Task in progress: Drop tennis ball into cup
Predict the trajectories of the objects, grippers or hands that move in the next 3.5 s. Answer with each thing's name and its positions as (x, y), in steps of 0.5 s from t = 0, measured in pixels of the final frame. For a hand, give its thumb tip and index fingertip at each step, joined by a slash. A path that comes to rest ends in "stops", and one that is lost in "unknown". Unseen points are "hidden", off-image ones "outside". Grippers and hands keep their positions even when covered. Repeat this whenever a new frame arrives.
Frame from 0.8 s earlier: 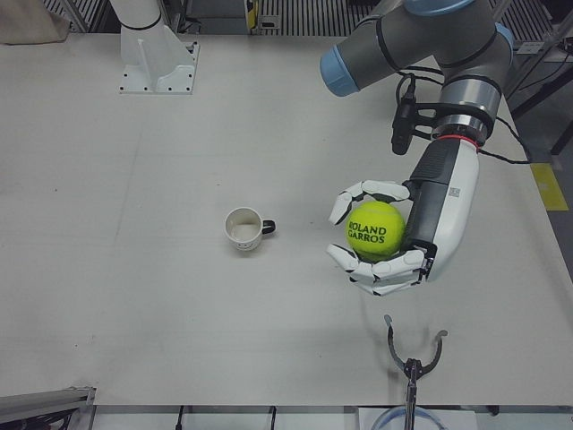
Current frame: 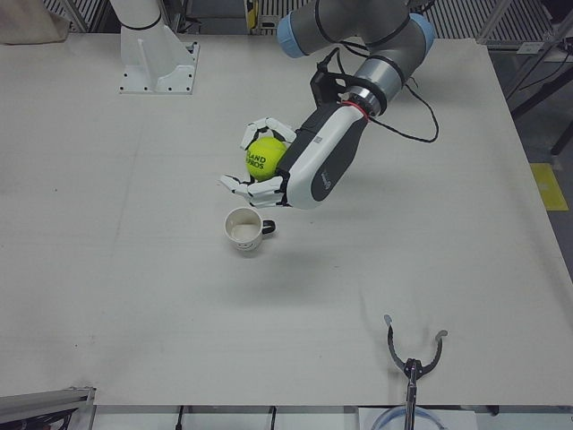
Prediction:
yellow tennis ball: (268, 159) (240, 164) (228, 176) (223, 191) (235, 211) (246, 231) stops
white robot hand: (244, 148)/(221, 178) (216, 148)/(197, 184) (203, 158)/(186, 196) (197, 162)/(181, 210) (202, 153)/(185, 229) (207, 145)/(189, 247) (233, 150)/(242, 280) (260, 156)/(298, 314)

